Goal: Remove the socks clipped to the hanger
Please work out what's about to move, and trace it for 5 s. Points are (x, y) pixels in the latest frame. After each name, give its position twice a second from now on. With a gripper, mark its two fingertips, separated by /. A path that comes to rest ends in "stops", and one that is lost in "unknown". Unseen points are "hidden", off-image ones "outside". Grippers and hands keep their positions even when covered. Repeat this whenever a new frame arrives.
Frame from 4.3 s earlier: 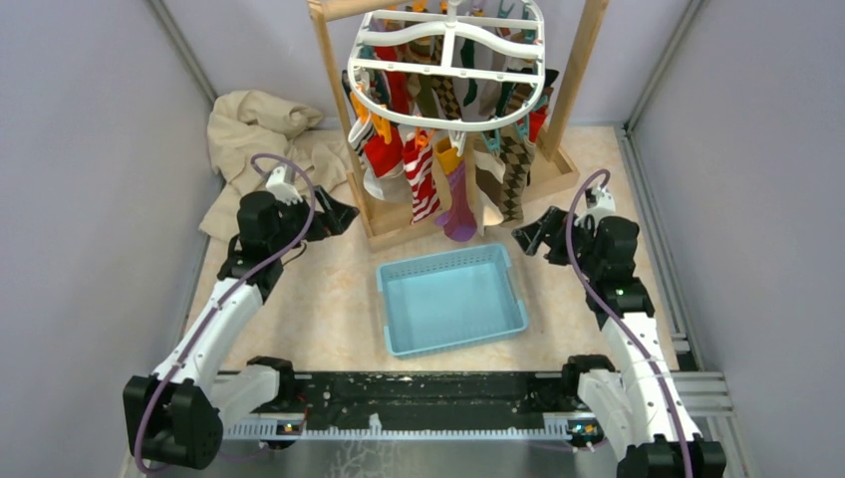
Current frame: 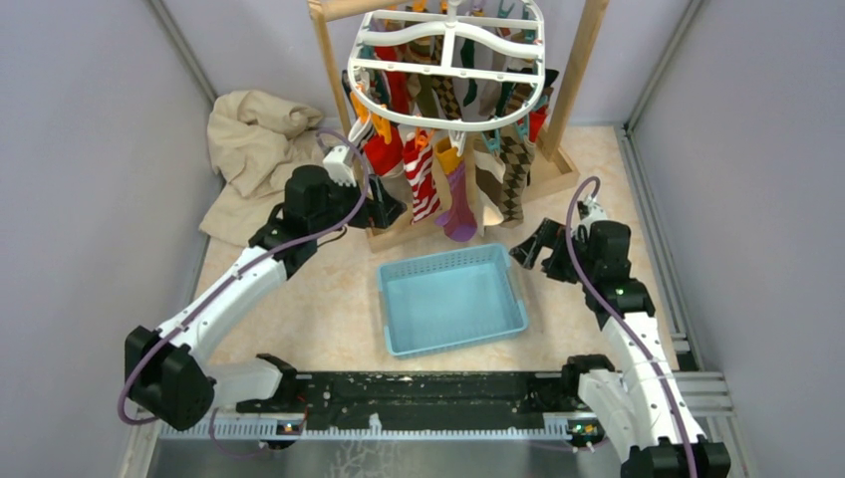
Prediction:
robot's left gripper: (377, 204)/(405, 207) (374, 202)/(403, 206) (360, 211)/(391, 210) (356, 234)/(386, 228) (351, 247)/(381, 236) (365, 250)/(397, 240) (365, 242)/(396, 232) (358, 245)/(391, 235) stops
robot's right gripper: (512, 251)/(542, 260) (512, 247)/(543, 257) (508, 242)/(537, 252) (494, 243)/(525, 251) (477, 251)/(510, 253) stops

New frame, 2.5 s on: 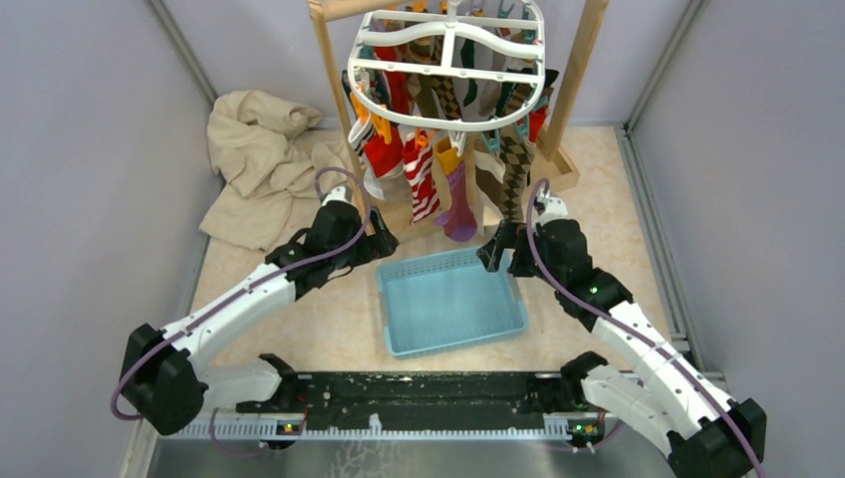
robot's left gripper: (364, 252)/(396, 243) (365, 243)/(397, 233) (359, 245)/(392, 235) (356, 246)/(389, 236) (356, 246)/(389, 236) (355, 245)/(388, 235) (354, 246)/(387, 236) (353, 248)/(386, 237) (352, 248)/(384, 237) stops

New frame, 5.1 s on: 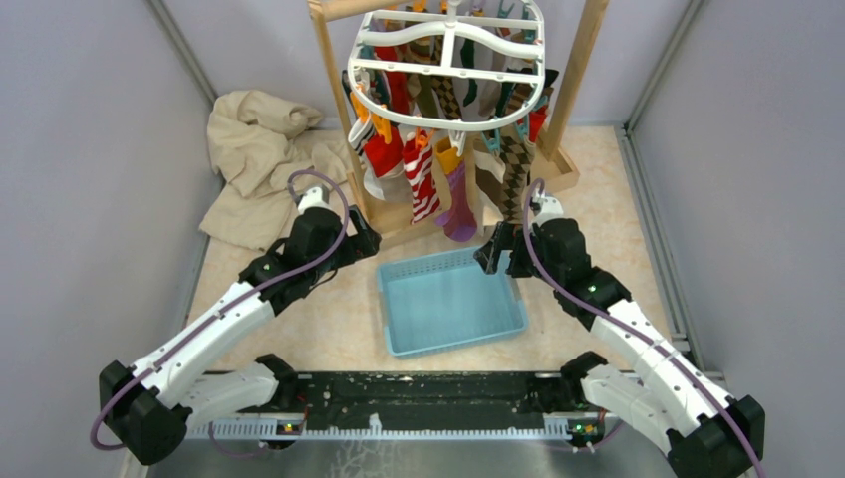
robot's left gripper: (345, 248)/(378, 237) (345, 250)/(377, 240) (345, 247)/(378, 239) (341, 228)/(376, 228) (344, 211)/(378, 222) (374, 193)/(401, 213) (388, 194)/(412, 214) (401, 196)/(423, 215) (407, 196)/(431, 215) (419, 208)/(445, 228) (432, 180)/(466, 200)
robot's right gripper: (476, 253)/(510, 253) (476, 253)/(510, 253) (478, 252)/(513, 253) (484, 254)/(521, 255) (498, 213)/(533, 213) (495, 184)/(522, 179) (485, 154)/(512, 148) (476, 140)/(501, 133) (474, 139)/(497, 132) (476, 143)/(508, 133) (500, 185)/(519, 179)

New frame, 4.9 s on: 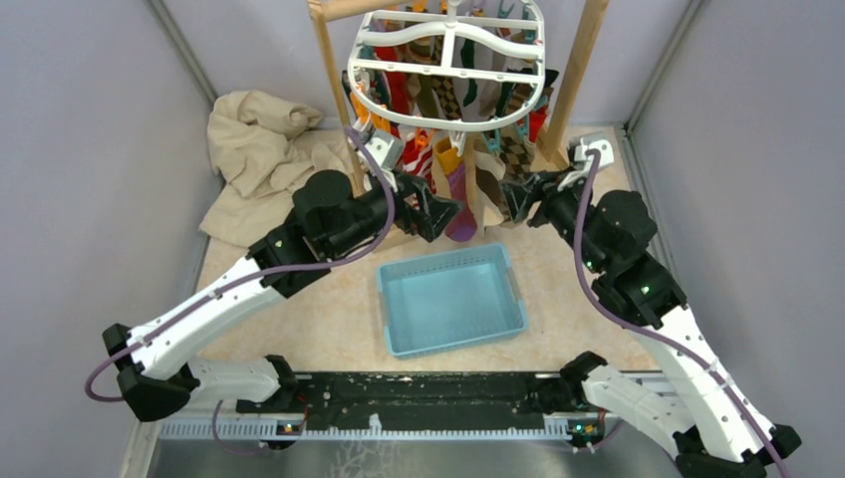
purple sock with yellow cuff: (456, 195) (456, 195) (455, 196) (453, 198) (445, 197) (435, 197) (437, 195) (440, 193) (445, 190) stops
robot's left gripper: (429, 183)/(462, 203) (440, 164)/(477, 182) (442, 143)/(481, 160) (427, 130)/(468, 149) (425, 124)/(462, 145) (430, 126)/(456, 141) (449, 136)/(472, 153) (447, 135)/(477, 159) (440, 136)/(469, 162) (425, 138)/(457, 162) (427, 135)/(461, 155)
robot's right gripper: (501, 179)/(523, 172) (487, 204)/(502, 197) (479, 212)/(493, 205) (474, 216)/(488, 208) (472, 218)/(485, 210) (471, 218)/(485, 210) (471, 218)/(485, 210) (469, 219)/(479, 213) (458, 210)/(469, 205) (476, 201)/(488, 199) (469, 211)/(480, 206)

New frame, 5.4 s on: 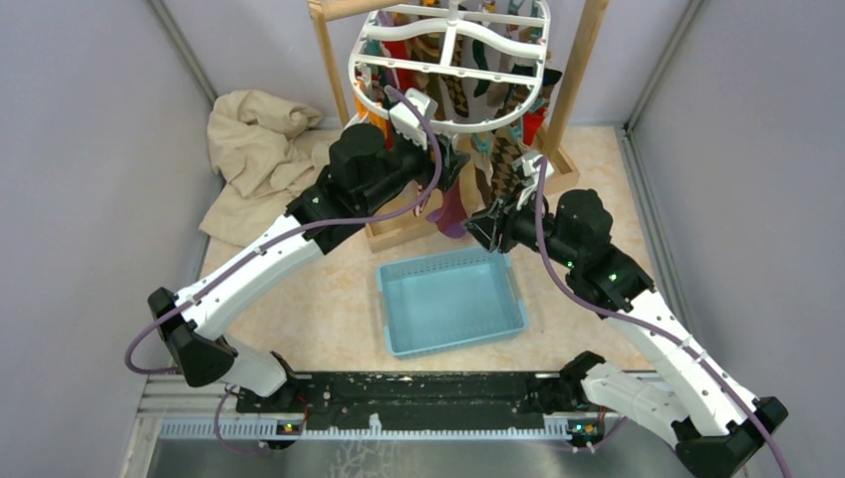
robot's left gripper: (439, 138)/(467, 154) (442, 129)/(468, 143) (431, 131)/(463, 149) (415, 139)/(449, 163) (414, 138)/(444, 158) (418, 129)/(446, 143) (429, 124)/(459, 138) (436, 116)/(456, 123) stops
robot's right gripper: (462, 221)/(471, 215) (461, 218)/(471, 212) (460, 219)/(469, 214) (458, 219)/(467, 213) (456, 219)/(465, 214) (455, 219)/(464, 214) (454, 219)/(462, 214) (450, 218)/(458, 213) (428, 215)/(438, 208) (440, 196)/(454, 191) (445, 195)/(450, 194)

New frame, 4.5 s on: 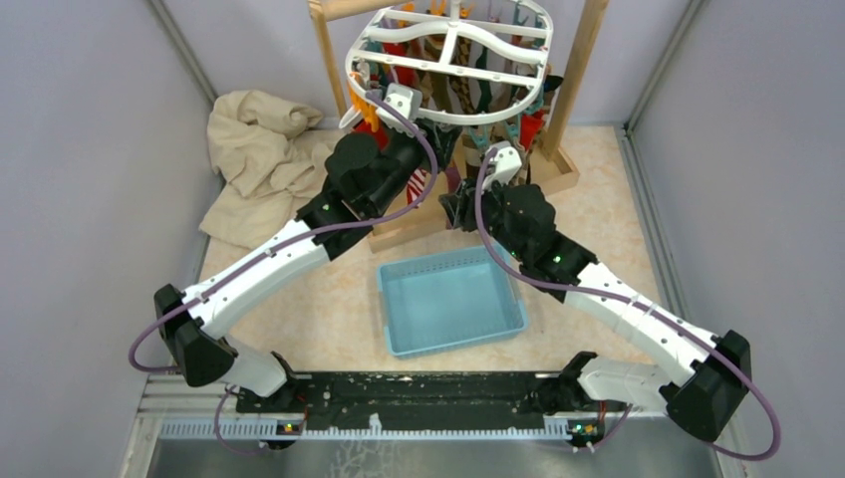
robot's right gripper: (440, 196)/(454, 191) (447, 195)/(449, 194) (447, 202)/(447, 202) (432, 214)/(457, 200) (428, 208)/(453, 197) (433, 199)/(434, 199) (436, 197)/(436, 197) (438, 207)/(438, 207) stops

